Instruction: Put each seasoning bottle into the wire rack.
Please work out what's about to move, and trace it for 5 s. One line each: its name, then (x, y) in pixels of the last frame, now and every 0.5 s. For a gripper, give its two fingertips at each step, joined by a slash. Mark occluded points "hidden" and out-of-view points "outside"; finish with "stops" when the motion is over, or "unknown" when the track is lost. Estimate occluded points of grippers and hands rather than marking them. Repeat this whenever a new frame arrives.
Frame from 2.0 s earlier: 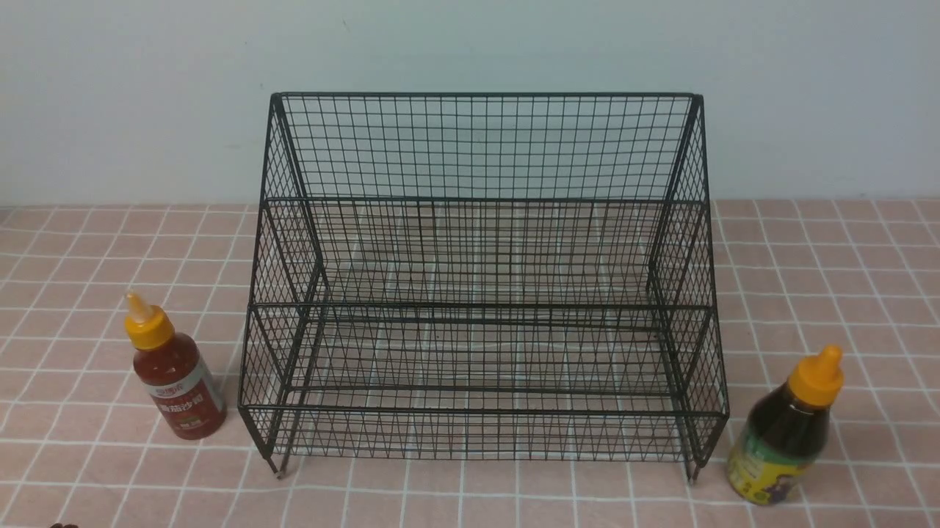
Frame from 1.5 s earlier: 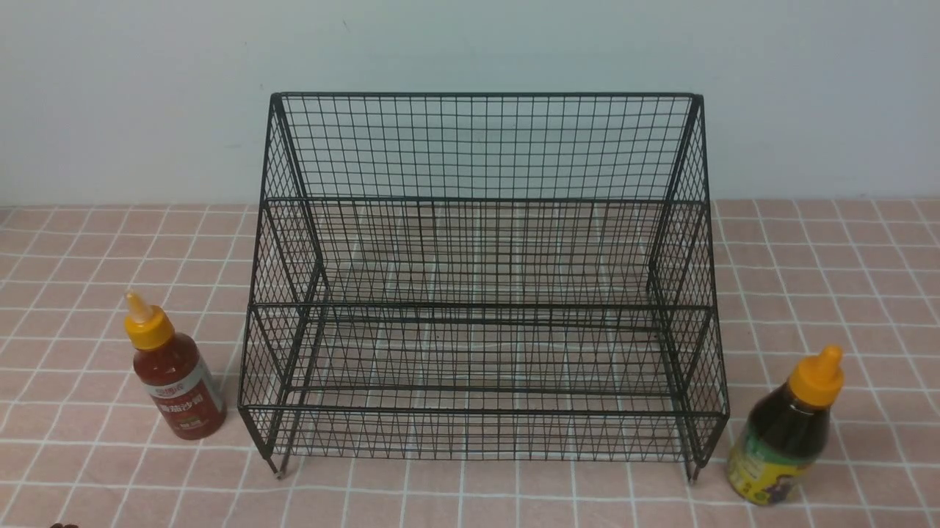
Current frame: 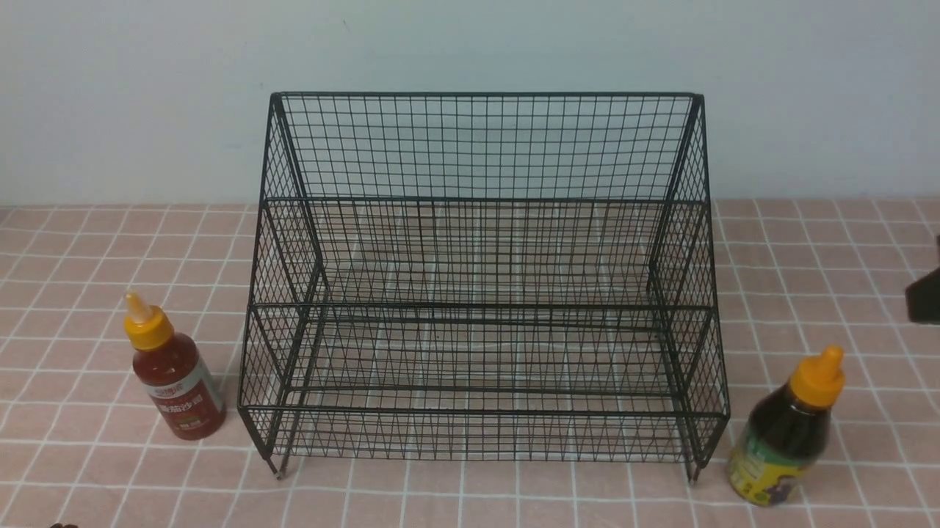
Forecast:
dark sauce bottle with orange cap: (784, 431) (787, 433) (790, 435) (808, 353) (829, 202) (708, 243) (636, 331) (614, 370) stops
robot's right gripper: (921, 305)/(937, 307) (815, 339)/(890, 330) (782, 393)/(856, 381) (800, 347)/(841, 338) (922, 106)/outside (742, 174)/(783, 170) (635, 279)/(675, 265) (604, 327)/(642, 313) (586, 298)/(658, 272) outside outside

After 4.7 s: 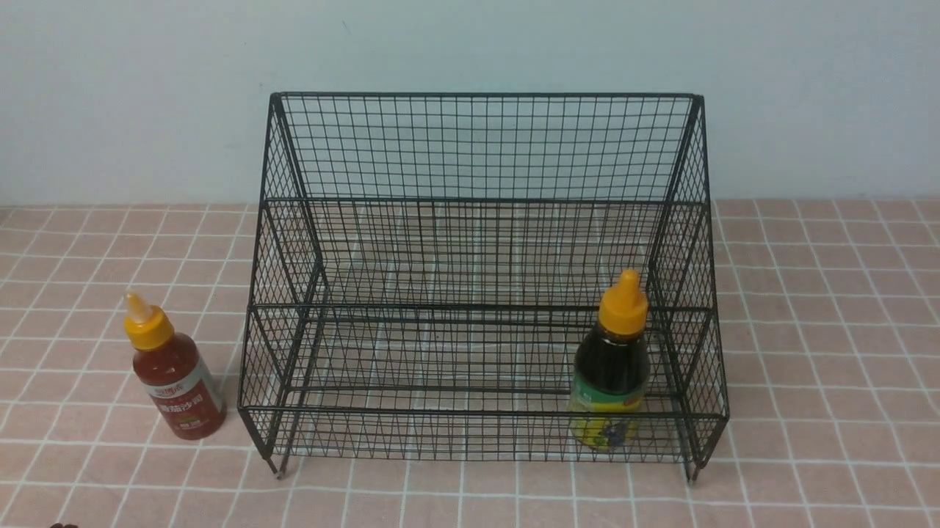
robot's left gripper: outside outside outside outside outside outside outside outside (98, 300)/(98, 300) (110, 277)/(110, 277) (101, 291)/(136, 293)

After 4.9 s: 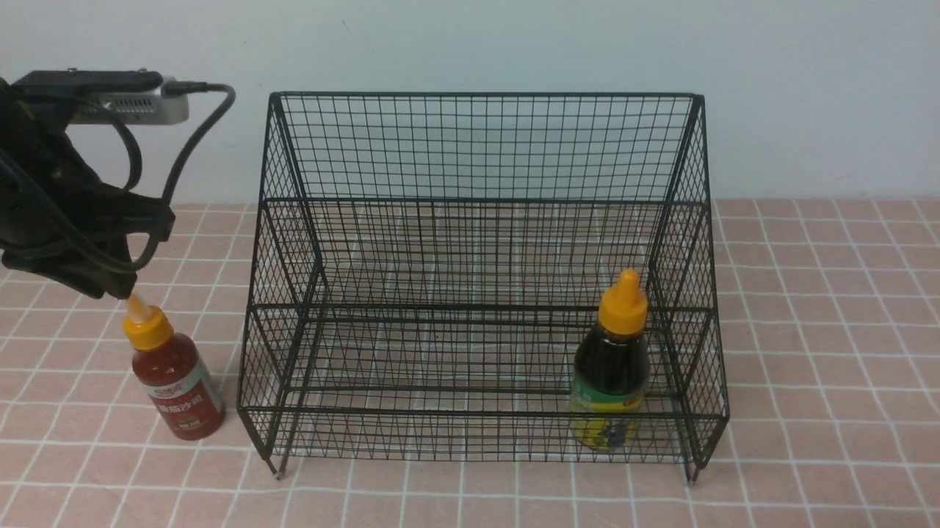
red sauce bottle with yellow cap: (173, 374) (173, 374) (169, 374) (239, 311) (310, 248) (367, 316) (402, 363) stops
robot's left gripper: (108, 287)/(125, 288) (90, 317)/(167, 326) (124, 345)/(160, 350) (89, 179)/(132, 186) (251, 179)/(297, 193) (347, 278)/(384, 293) (377, 311)/(413, 324) (374, 318)/(423, 336) (339, 234)/(372, 245) outside outside

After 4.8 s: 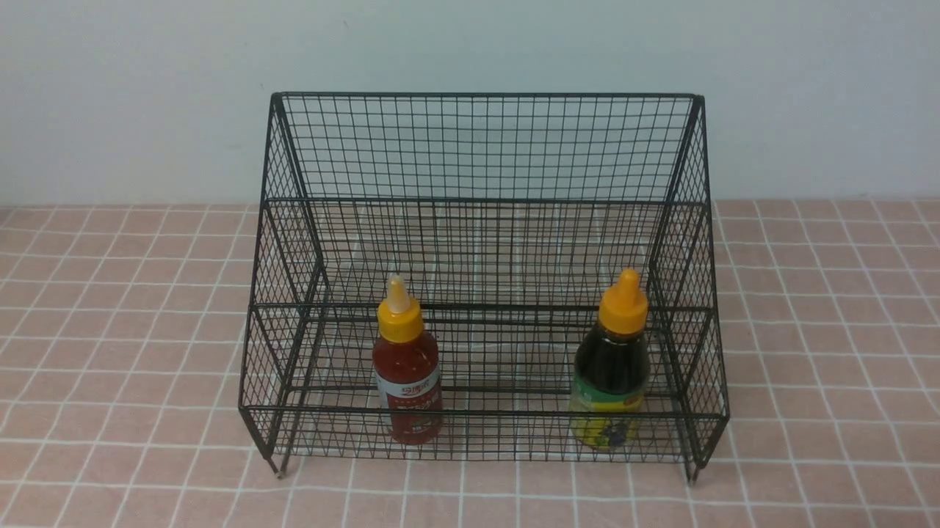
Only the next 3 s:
robot's left gripper: outside outside (31, 496)/(31, 496) outside stops

